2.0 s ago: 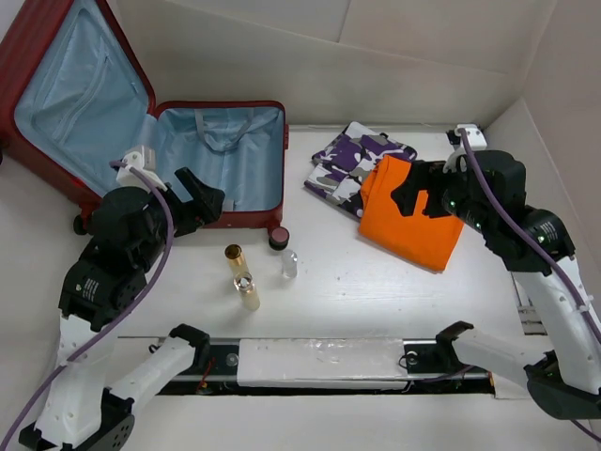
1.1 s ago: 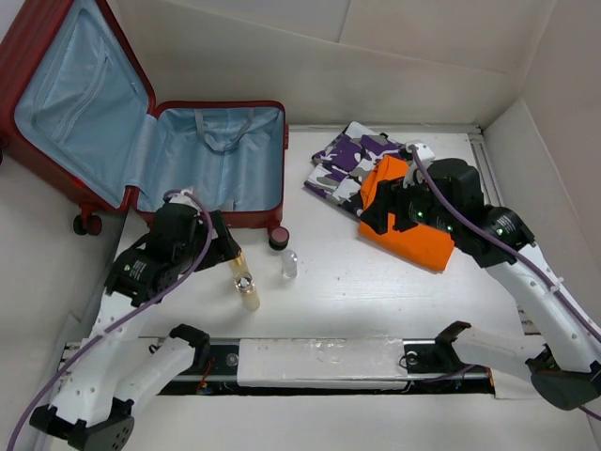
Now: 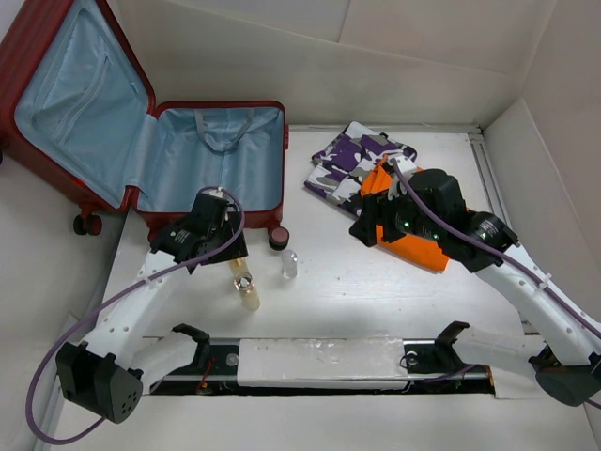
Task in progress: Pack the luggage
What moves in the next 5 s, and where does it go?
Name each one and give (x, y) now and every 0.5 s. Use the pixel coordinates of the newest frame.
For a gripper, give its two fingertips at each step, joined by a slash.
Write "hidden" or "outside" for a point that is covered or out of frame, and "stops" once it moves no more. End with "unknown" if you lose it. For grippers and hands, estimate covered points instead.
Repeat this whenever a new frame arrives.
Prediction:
frosted bottle with gold cap: (239, 265) (237, 263) (223, 178) (214, 159) (228, 147) (218, 143) (219, 151) (223, 176) (217, 182) stops
robot's left gripper: (223, 255)/(244, 251) (225, 252)/(239, 249) (204, 162)/(220, 157) (201, 140)/(214, 135) (216, 130)/(227, 125) (205, 129)/(215, 124) (210, 153)/(220, 147) (219, 178)/(229, 173) (209, 180)/(230, 168) (248, 213)/(280, 206) (223, 276)/(255, 263)
robot's right gripper: (350, 229)/(373, 220) (351, 228)/(373, 219) (352, 228)/(374, 219) (360, 236)/(382, 226) (361, 236)/(384, 228) (358, 239)/(382, 233) (362, 244)/(386, 237) (372, 245)/(395, 239) (374, 246)/(398, 239) (366, 248)/(394, 239) (359, 254)/(387, 242)

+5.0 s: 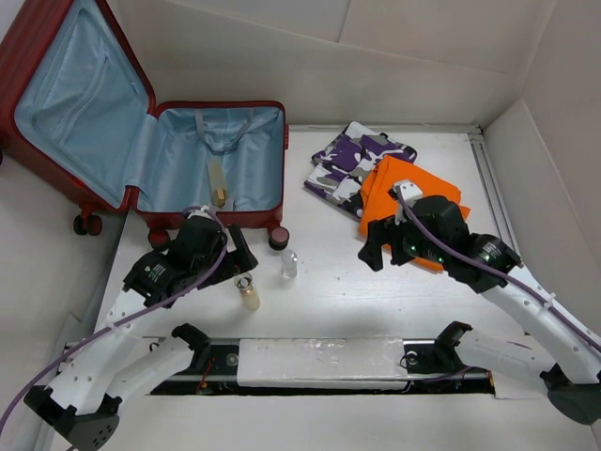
cream pump bottle: (247, 291) (247, 291) (246, 292) (252, 266) (270, 198) (276, 149) (269, 145) (263, 141) (263, 148) (264, 158) (265, 168)
robot's left gripper: (223, 273)/(256, 261) (222, 283)/(255, 275) (232, 283)/(256, 279) (235, 289)/(250, 287) (257, 226)/(272, 223) (264, 132)/(278, 128) (241, 133)/(254, 127) (254, 140)/(265, 135) (255, 183)/(270, 178) (247, 168)/(274, 157) (302, 229)/(337, 234)
robot's right gripper: (360, 254)/(387, 242) (358, 254)/(385, 241) (356, 254)/(383, 241) (356, 254)/(383, 241) (356, 254)/(382, 241) (357, 256)/(383, 242) (362, 256)/(389, 244) (367, 259)/(394, 251) (371, 259)/(399, 254) (370, 261)/(398, 255) (369, 256)/(398, 249)

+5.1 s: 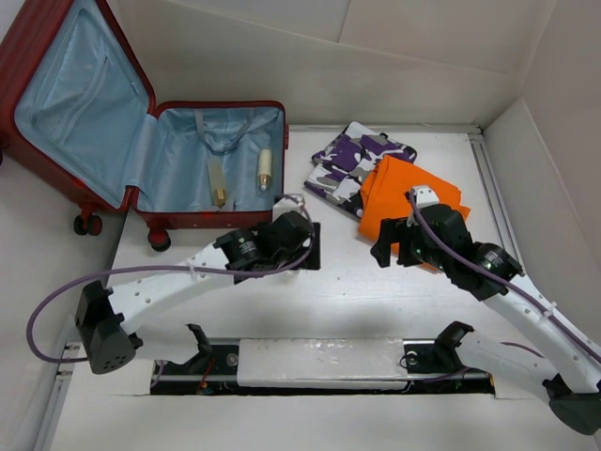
small clear bottle: (293, 260) (293, 260) (293, 260) (293, 259) (291, 255) hidden (177, 171) (178, 182) (178, 188) stops
robot's left gripper: (284, 254)/(318, 256) (279, 267)/(312, 266) (282, 246)/(306, 244) (284, 253)/(304, 252) (288, 223)/(302, 221) (172, 148)/(183, 139) (171, 181)/(182, 177) (168, 171)/(194, 161) (184, 131)/(212, 118) (330, 212)/(358, 209) (382, 263)/(407, 251)
robot's right gripper: (373, 249)/(402, 244) (374, 252)/(402, 245) (373, 254)/(400, 246) (373, 253)/(401, 246) (373, 254)/(400, 246) (370, 257)/(397, 248) (365, 258)/(391, 249) (360, 258)/(386, 250) (371, 229)/(384, 227) (425, 197)/(447, 203) (420, 213)/(448, 217)

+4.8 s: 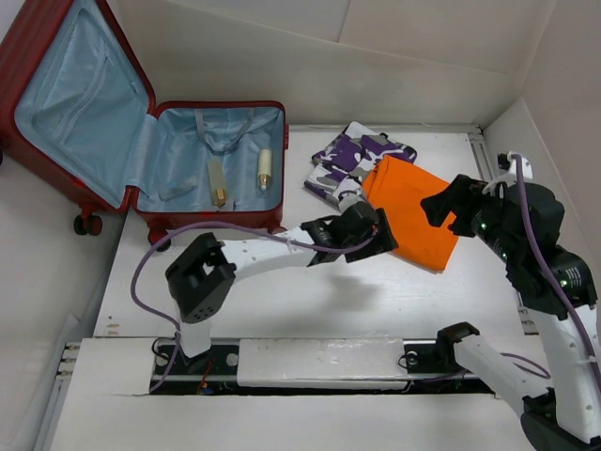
folded orange garment: (412, 213) (412, 213) (411, 214) (395, 225) (389, 229) (392, 226) (338, 202) (283, 178) (246, 169) (221, 173) (215, 174)
robot's left gripper: (370, 252)/(396, 244) (401, 258)/(421, 239) (401, 252)/(403, 249) (357, 270)/(367, 261) (349, 273)/(370, 254) (370, 251)/(373, 248) (347, 229)/(351, 228) (270, 123)/(272, 122) (192, 143)/(193, 142) (161, 145)/(175, 125) (279, 124)/(309, 115)
robot's right gripper: (424, 200)/(452, 205) (421, 225)/(448, 227) (419, 242)/(444, 239) (411, 250)/(435, 247) (404, 248)/(428, 245) (405, 243)/(430, 241) (409, 232)/(435, 230) (406, 220)/(433, 218) (401, 215)/(428, 214) (389, 215)/(416, 215) (401, 220)/(412, 220)

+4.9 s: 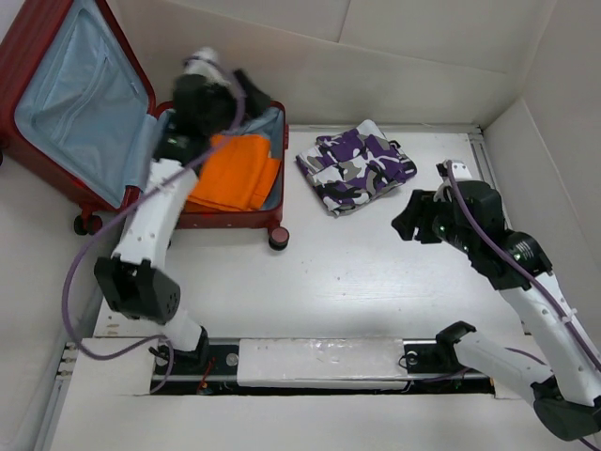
folded purple camouflage garment: (356, 168) (356, 168) (360, 175) (365, 184) (367, 190) (368, 189) (370, 183) (372, 179) (373, 177) (378, 171) (373, 175)
robot's left gripper: (238, 111)/(267, 98) (328, 200)/(355, 186) (324, 192)/(336, 180) (350, 205)/(351, 204) (333, 225)/(355, 214) (337, 232)/(356, 213) (345, 217)/(355, 202) (330, 202)/(333, 198) (329, 206)/(346, 186) (342, 195)/(345, 192) (332, 200)/(333, 198)
robot's right gripper: (395, 221)/(413, 220) (414, 230)/(435, 230) (422, 249)/(444, 249) (423, 249)/(446, 249) (416, 243)/(438, 242) stops

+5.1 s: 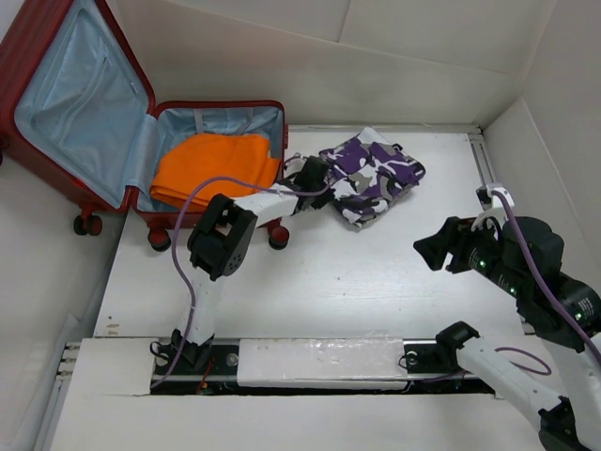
folded purple camouflage garment: (371, 177) (329, 166) (288, 155) (283, 153) (283, 153) (283, 153) (279, 149) (210, 144) (203, 151) (199, 156) (199, 156)
robot's left gripper: (330, 195)/(332, 194) (269, 109)/(270, 107) (161, 132)/(162, 130) (233, 157)/(251, 141) (233, 169)/(250, 152) (256, 155)/(256, 154) (245, 130)/(246, 128) (169, 135)/(169, 134) (154, 147)/(170, 122) (107, 170)/(130, 135) (60, 228)/(82, 185)
robot's right gripper: (415, 242)/(436, 238) (410, 233)/(430, 230) (406, 231)/(427, 228) (397, 227)/(417, 224) (396, 228)/(416, 225) (396, 233)/(416, 230) (396, 233)/(417, 230) (397, 233)/(418, 230) (394, 235)/(416, 231) (390, 257)/(391, 257) (375, 283)/(388, 271)

